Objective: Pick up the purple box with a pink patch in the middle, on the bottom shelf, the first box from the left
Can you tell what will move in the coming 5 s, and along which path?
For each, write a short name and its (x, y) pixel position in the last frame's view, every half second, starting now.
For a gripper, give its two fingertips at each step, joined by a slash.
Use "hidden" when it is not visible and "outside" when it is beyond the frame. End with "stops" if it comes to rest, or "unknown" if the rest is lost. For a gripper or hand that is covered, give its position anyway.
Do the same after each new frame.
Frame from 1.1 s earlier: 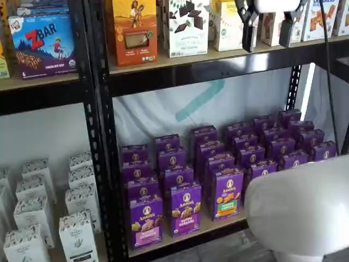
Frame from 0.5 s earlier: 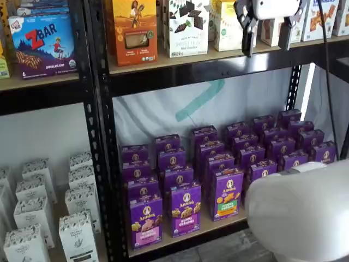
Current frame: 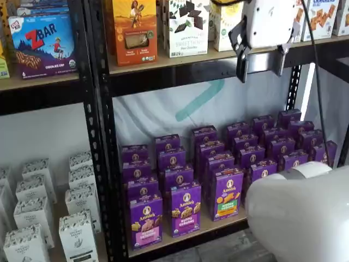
white gripper with black fingers: (243, 82)/(279, 75) (231, 112)/(265, 107) (220, 139)/(253, 133) (210, 166)/(240, 159) (199, 191)/(228, 184) (184, 209)/(213, 202) (171, 220)/(200, 214) (164, 217)/(191, 212) (158, 210)/(184, 206) (154, 205)/(179, 201) (152, 203)/(177, 199)

